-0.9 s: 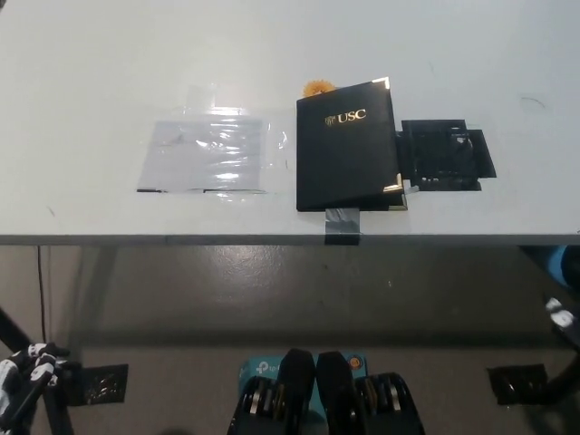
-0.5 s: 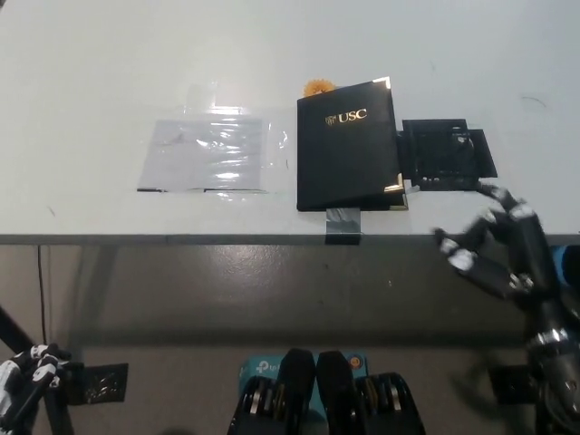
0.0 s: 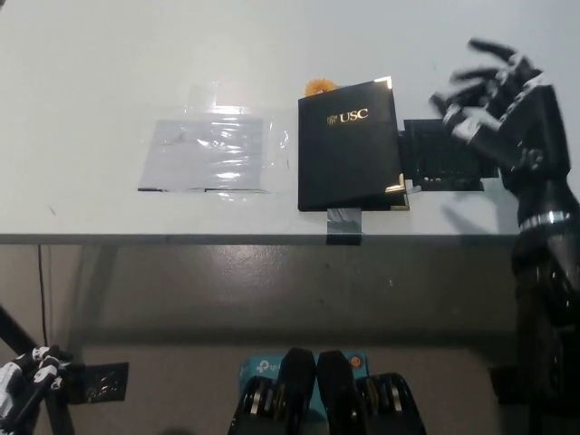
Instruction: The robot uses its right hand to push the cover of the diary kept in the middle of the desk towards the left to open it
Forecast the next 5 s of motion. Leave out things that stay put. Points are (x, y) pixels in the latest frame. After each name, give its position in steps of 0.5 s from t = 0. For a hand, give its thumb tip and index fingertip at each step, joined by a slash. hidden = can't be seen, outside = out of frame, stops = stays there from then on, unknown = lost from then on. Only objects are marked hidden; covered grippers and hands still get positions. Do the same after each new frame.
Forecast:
black USC diary: (349, 149) (349, 149) (348, 148) (343, 147) (344, 145) (342, 143) (340, 141) (336, 142) (321, 143) (305, 143) (301, 143)
left robot hand: (55, 349)/(72, 357) (57, 352)/(74, 360) (58, 352)/(76, 360) (66, 352)/(84, 360) (71, 353)/(88, 361) (78, 353)/(95, 364) (87, 352)/(103, 361) (95, 347)/(111, 357) (110, 333)/(125, 346) (123, 326)/(137, 340) (122, 338)/(136, 351)
right robot hand: (434, 98)/(469, 43) (484, 102)/(538, 102) (428, 151)/(463, 164) (405, 152)/(441, 161) (350, 157)/(388, 168) (295, 167)/(346, 169) (262, 188)/(323, 158) (265, 220)/(302, 160) (215, 250)/(234, 214) (201, 268)/(206, 245) (203, 246)/(189, 184)

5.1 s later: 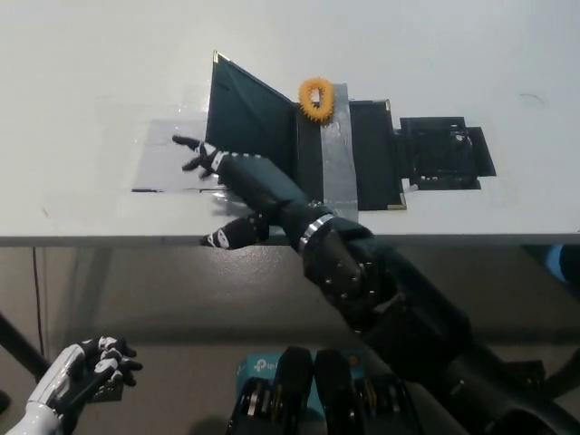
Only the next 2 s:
left robot hand: (121, 341)/(136, 353) (121, 343)/(136, 356) (120, 347)/(135, 360) (105, 353)/(121, 365) (84, 349)/(99, 362)
right robot hand: (201, 241)/(183, 169) (236, 181)/(246, 42) (420, 219)/(448, 138) (540, 285)/(574, 265) outside

